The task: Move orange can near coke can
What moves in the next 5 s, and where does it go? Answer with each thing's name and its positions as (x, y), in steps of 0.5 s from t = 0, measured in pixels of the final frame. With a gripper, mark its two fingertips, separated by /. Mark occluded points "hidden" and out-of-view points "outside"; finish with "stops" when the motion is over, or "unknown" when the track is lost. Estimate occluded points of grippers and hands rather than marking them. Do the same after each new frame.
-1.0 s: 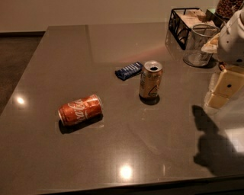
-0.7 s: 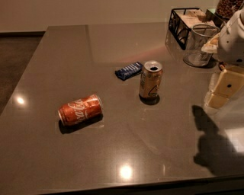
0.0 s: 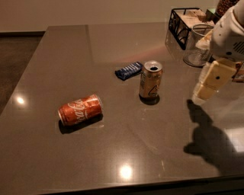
orange can: (151, 80) (151, 80) (151, 80) (150, 80) (150, 81) (149, 81) (138, 80) (125, 82) (116, 88) (114, 92) (114, 93)
robot gripper: (196, 101)/(196, 45) (177, 97)/(182, 47) (159, 95)/(167, 49) (147, 93)/(154, 54) (143, 88)/(149, 62) (140, 83)/(143, 65) (129, 82)/(131, 64) (116, 85)/(117, 66) (107, 91)/(107, 71) (105, 96)/(105, 74) (104, 97)/(105, 75)

